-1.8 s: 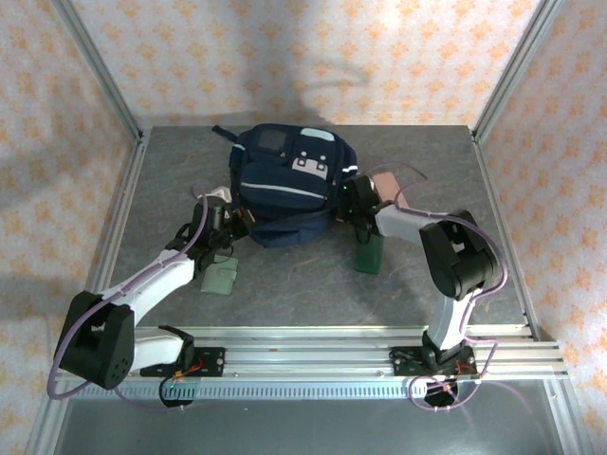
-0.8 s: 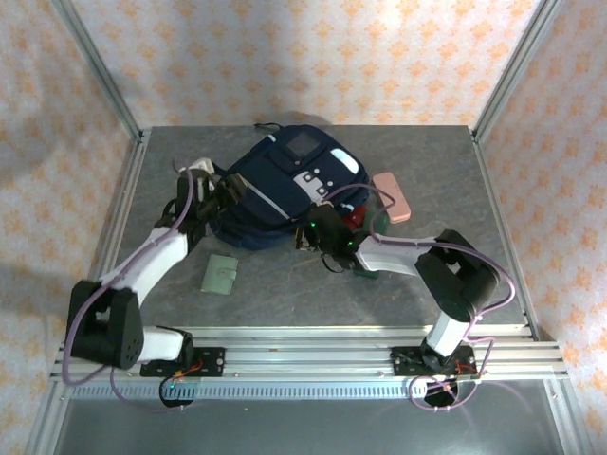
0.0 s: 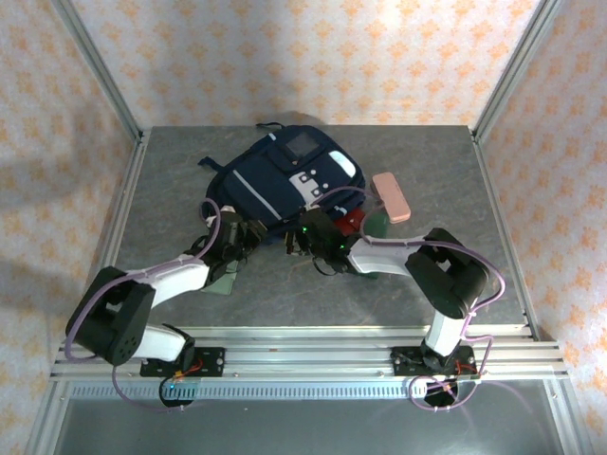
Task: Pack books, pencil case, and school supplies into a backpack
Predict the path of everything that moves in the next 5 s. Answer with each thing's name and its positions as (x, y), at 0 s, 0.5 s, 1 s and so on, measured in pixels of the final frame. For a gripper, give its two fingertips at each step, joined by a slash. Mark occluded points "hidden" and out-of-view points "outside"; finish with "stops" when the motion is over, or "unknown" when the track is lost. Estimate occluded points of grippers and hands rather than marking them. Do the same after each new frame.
navy blue backpack: (286, 183) (289, 183) (294, 181) (303, 184) (302, 192) (303, 194) (303, 194) (303, 194) (302, 194) (293, 190) (283, 184)
dark green pencil case: (371, 244) (371, 244) (371, 246) (370, 264) (371, 280) stops
red wallet: (348, 224) (351, 221) (354, 217) hidden (328, 246) (328, 246) (328, 246) (328, 246) (328, 246) (323, 246) (315, 246)
left gripper: (260, 227)/(264, 232) (258, 225)/(261, 230) (257, 216)/(261, 221) (244, 196)/(248, 201) (240, 199)/(243, 204) (243, 195)/(249, 203) (259, 196)/(266, 208) (283, 203)/(288, 217) (297, 217)/(300, 227) (285, 223)/(288, 230) (264, 220)/(268, 227)
right gripper: (288, 243)/(290, 235) (306, 238)/(308, 231) (312, 233)/(315, 226) (293, 241)/(294, 234) (299, 241)/(301, 228) (322, 228)/(326, 212) (336, 220)/(341, 206) (347, 217)/(352, 203) (349, 216)/(355, 203) (332, 212)/(337, 201) (305, 202)/(309, 192)

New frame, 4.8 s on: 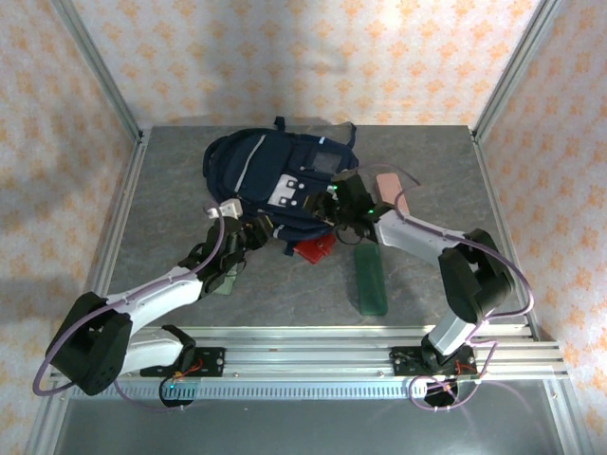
navy blue backpack: (283, 184) (283, 184) (283, 183) (283, 183) (294, 182) (303, 180) (302, 178) (301, 175) (299, 172) (294, 173) (289, 175)
red wallet: (315, 246) (316, 246) (318, 246) (319, 246) (344, 240) (365, 234) stops
left gripper: (267, 221)/(271, 227) (258, 219)/(263, 227) (248, 216)/(254, 226) (240, 213)/(247, 224) (237, 215)/(245, 226) (239, 218)/(246, 229) (241, 219)/(248, 229) (242, 218)/(249, 229) (243, 218)/(250, 229) (263, 214)/(269, 224) (288, 208)/(293, 219)
right gripper: (305, 207)/(310, 197) (303, 194)/(308, 184) (301, 181)/(306, 170) (276, 189)/(282, 178) (284, 202)/(289, 193) (300, 199)/(304, 192) (298, 196)/(301, 190) (297, 194)/(301, 187) (297, 191)/(301, 184) (292, 189)/(295, 182) (286, 187)/(289, 180)

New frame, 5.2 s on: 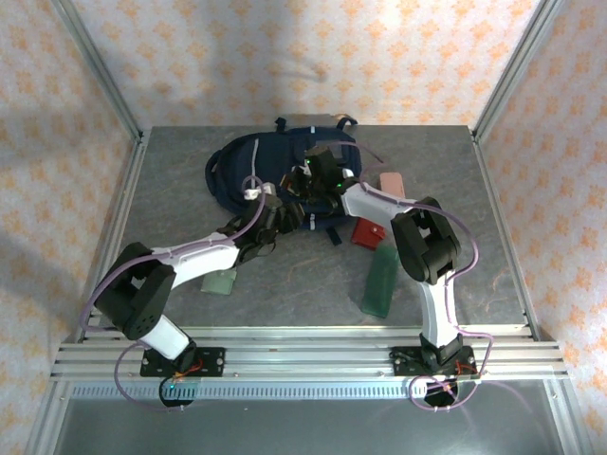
left gripper: (298, 206)/(303, 217) (300, 205)/(303, 214) (301, 202)/(303, 209) (287, 198)/(290, 204) (288, 199)/(291, 205) (293, 202)/(295, 208) (294, 210)/(298, 218) (297, 208)/(300, 215) (293, 202)/(296, 208) (292, 204)/(295, 210) (296, 210)/(299, 216)
right gripper: (284, 186)/(286, 179) (285, 186)/(287, 179) (288, 185)/(291, 178) (285, 186)/(288, 179) (286, 188)/(288, 181) (287, 188)/(290, 181) (287, 188)/(290, 181) (291, 186)/(294, 179) (292, 185)/(295, 179) (298, 194)/(301, 186) (308, 206)/(313, 197)

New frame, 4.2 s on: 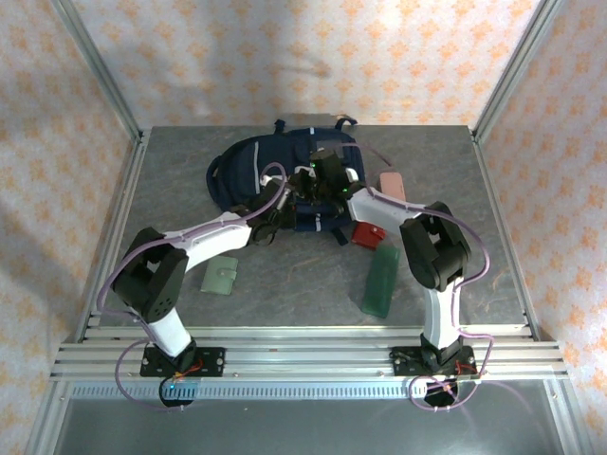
left gripper: (290, 201)/(293, 207) (294, 207)/(297, 212) (297, 212)/(300, 218) (303, 207)/(306, 212) (295, 202)/(297, 206) (288, 201)/(291, 205) (294, 207)/(296, 211) (293, 211)/(295, 216) (284, 212)/(286, 217) (264, 209)/(266, 214) (273, 214)/(275, 219)
right gripper: (291, 186)/(294, 179) (302, 199)/(306, 190) (313, 212)/(317, 202) (322, 224)/(327, 216) (326, 228)/(329, 222) (318, 226)/(322, 217) (310, 217)/(314, 210) (310, 213)/(314, 206) (315, 212)/(319, 206) (317, 206)/(321, 200) (324, 191)/(328, 185)

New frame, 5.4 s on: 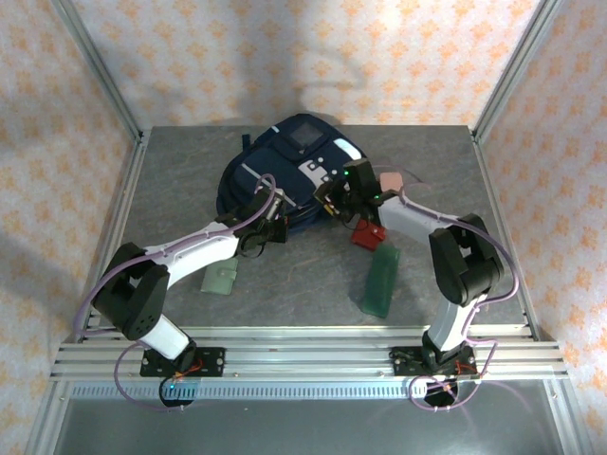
navy blue backpack: (290, 175) (292, 176) (292, 176) (292, 176) (292, 177) (289, 181) (285, 186) (285, 186) (284, 184) (283, 186) (279, 187)
left gripper: (284, 219)/(285, 224) (286, 220)/(288, 225) (290, 221)/(292, 226) (287, 222)/(289, 227) (282, 222)/(284, 227) (285, 225)/(286, 229) (289, 222)/(291, 227) (289, 222)/(291, 227) (286, 221)/(288, 226) (269, 228)/(271, 233) (262, 227)/(264, 231)
right gripper: (317, 197)/(321, 191) (303, 211)/(307, 206) (302, 215)/(306, 209) (304, 216)/(308, 210) (310, 210)/(313, 205) (320, 199)/(323, 193) (308, 207)/(312, 201) (308, 210)/(312, 205) (304, 213)/(308, 208) (309, 213)/(313, 208) (322, 192)/(326, 187)

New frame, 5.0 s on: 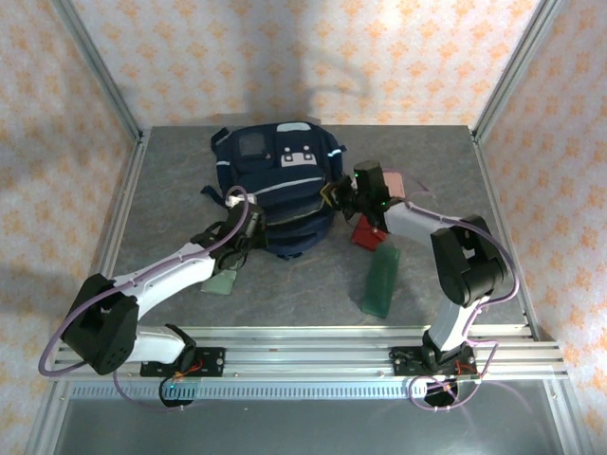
left gripper: (262, 227)/(264, 231) (274, 231)/(276, 236) (276, 233)/(278, 238) (247, 219)/(249, 224) (249, 207)/(250, 216) (280, 209)/(281, 224) (284, 200)/(287, 208) (286, 178)/(289, 184) (280, 172)/(283, 177) stops
right gripper: (322, 192)/(326, 187) (309, 201)/(313, 195) (299, 206)/(303, 201) (303, 199)/(307, 193) (302, 189)/(306, 183) (300, 182)/(303, 176) (301, 179)/(305, 173) (316, 179)/(320, 172) (351, 206)/(359, 193) (365, 256)/(380, 249) (358, 295)/(381, 302)

